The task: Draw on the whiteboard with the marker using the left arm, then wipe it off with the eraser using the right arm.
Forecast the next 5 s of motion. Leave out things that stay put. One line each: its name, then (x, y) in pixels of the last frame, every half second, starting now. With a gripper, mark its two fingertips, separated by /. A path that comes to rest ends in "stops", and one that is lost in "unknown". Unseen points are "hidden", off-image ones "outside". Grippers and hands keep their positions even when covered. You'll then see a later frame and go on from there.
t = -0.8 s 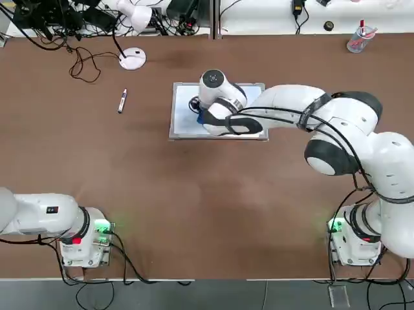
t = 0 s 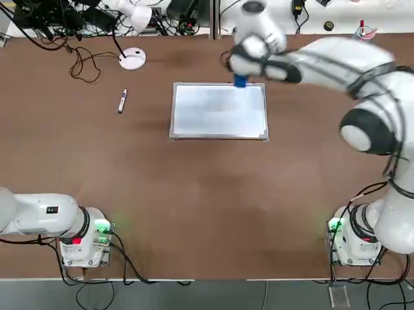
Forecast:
blue eraser: (241, 76) (268, 65) (305, 63) (336, 69) (346, 83) (348, 96) (343, 99) stops
right gripper: (234, 74)/(248, 74) (260, 65)/(276, 63) (298, 65)/(312, 60) (329, 70)/(344, 66) (339, 84)/(354, 82) (341, 96)/(356, 94) (336, 99)/(351, 99) (332, 99)/(351, 99) (332, 88)/(352, 87) (331, 76)/(353, 76) (331, 64)/(354, 64)

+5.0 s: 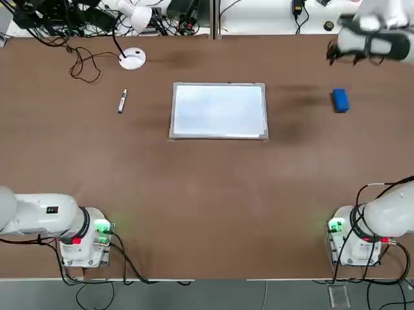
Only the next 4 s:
right gripper: (331, 64)/(354, 64) (347, 44)/(373, 43) (361, 25)/(389, 24) (365, 15)/(394, 17) (370, 10)/(400, 14) (372, 11)/(404, 14) (371, 16)/(403, 18) (369, 20)/(400, 23) (369, 20)/(400, 23)

